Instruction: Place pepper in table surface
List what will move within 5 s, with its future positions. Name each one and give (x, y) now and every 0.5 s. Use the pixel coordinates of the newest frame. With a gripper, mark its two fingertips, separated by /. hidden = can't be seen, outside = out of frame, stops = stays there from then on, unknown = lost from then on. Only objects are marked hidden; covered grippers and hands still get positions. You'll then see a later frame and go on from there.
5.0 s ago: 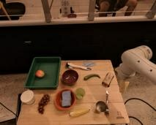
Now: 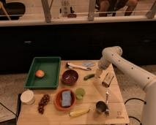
robot's right gripper: (96, 77)/(99, 65) (95, 78)/(98, 67) (94, 79)/(98, 68) (95, 79)/(98, 68) (96, 80)/(99, 69) (96, 80)/(99, 70) (96, 81)/(99, 71) (96, 82)/(100, 71) (96, 82)/(100, 72) stops

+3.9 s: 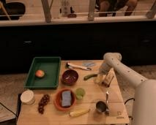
green chili pepper: (92, 76) (92, 76) (92, 76) (92, 76) (92, 76) (92, 77) (92, 78) (92, 78) (92, 79) (92, 80) (93, 80)
robot's right gripper: (96, 82)/(100, 72) (97, 83)/(100, 72) (97, 83)/(100, 73) (96, 83)/(97, 72) (95, 84)/(93, 73) (92, 83)/(90, 76) (91, 80)/(91, 79) (92, 79)/(92, 78) (93, 77)/(93, 77) stops

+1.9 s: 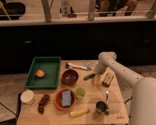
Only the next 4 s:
green chili pepper: (92, 76) (92, 77) (92, 77) (92, 78) (92, 79) (92, 79) (93, 80) (93, 81) (93, 81)
robot's right gripper: (95, 84)/(94, 72) (92, 84)/(90, 76) (91, 80)/(90, 79) (91, 80)/(91, 79) (93, 77)/(93, 77) (93, 76)/(93, 75) (94, 76)/(93, 76) (94, 79)/(93, 78) (93, 81)/(93, 80)

